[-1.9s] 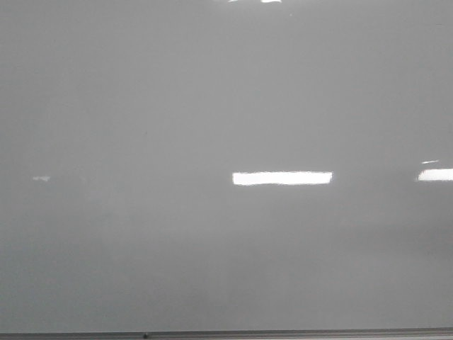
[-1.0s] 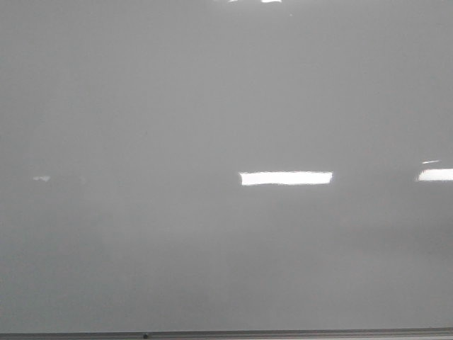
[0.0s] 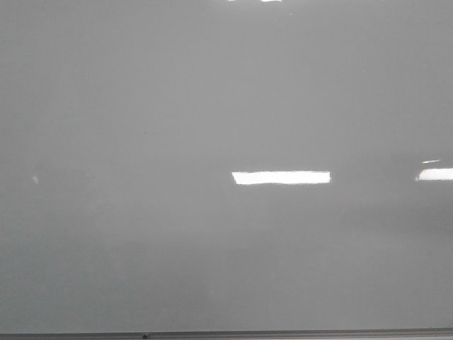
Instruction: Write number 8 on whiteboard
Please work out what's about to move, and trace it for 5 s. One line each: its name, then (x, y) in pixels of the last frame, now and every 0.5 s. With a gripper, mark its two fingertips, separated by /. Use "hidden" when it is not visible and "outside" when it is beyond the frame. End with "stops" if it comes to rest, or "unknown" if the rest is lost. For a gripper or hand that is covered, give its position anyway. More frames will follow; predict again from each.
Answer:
black whiteboard marker with taped red piece: hidden hidden hidden hidden hidden hidden hidden hidden (96, 62) (114, 77) (122, 80)
robot's left gripper: outside outside outside outside outside outside outside outside (108, 120)/(113, 131) (147, 159)/(151, 178) (148, 158)/(152, 176)
robot's right gripper: outside outside outside outside outside outside outside outside outside outside (112, 17)/(129, 19)

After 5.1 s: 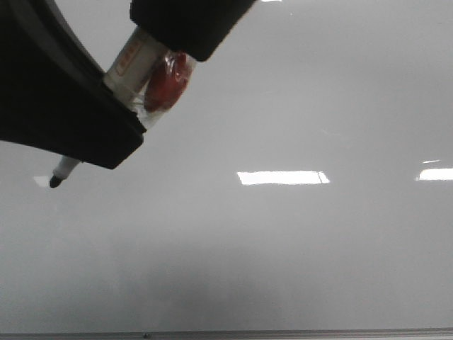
black whiteboard marker with taped red piece: (122, 80) (235, 88) (222, 87) (207, 86) (198, 92) (212, 125) (226, 159) (188, 148) (194, 122) (214, 92) (215, 66)
robot's left gripper: (151, 151)/(157, 172) (77, 58)/(86, 75) outside stops
robot's right gripper: (112, 15)/(129, 17) (248, 32)/(255, 34) outside (220, 19)/(231, 27) (204, 82)/(215, 87) (236, 101)/(246, 105) (252, 141)/(261, 144) (200, 141)/(211, 144) (197, 115)/(209, 118) (235, 75)/(246, 79) (232, 38)/(243, 43)

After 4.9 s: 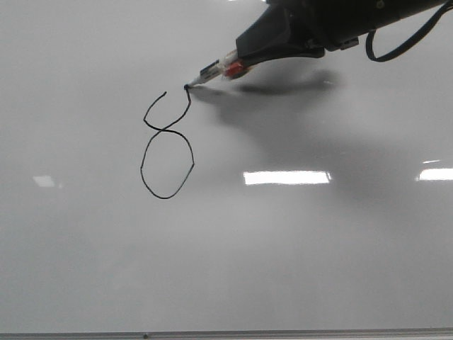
black whiteboard marker with taped red piece: (223, 65) (166, 67) (105, 12) (67, 14) (28, 16) (7, 30) (7, 44) hidden hidden hidden hidden
robot's right gripper: (240, 41)/(251, 46) (177, 35)/(189, 40) outside outside outside outside outside outside outside stops

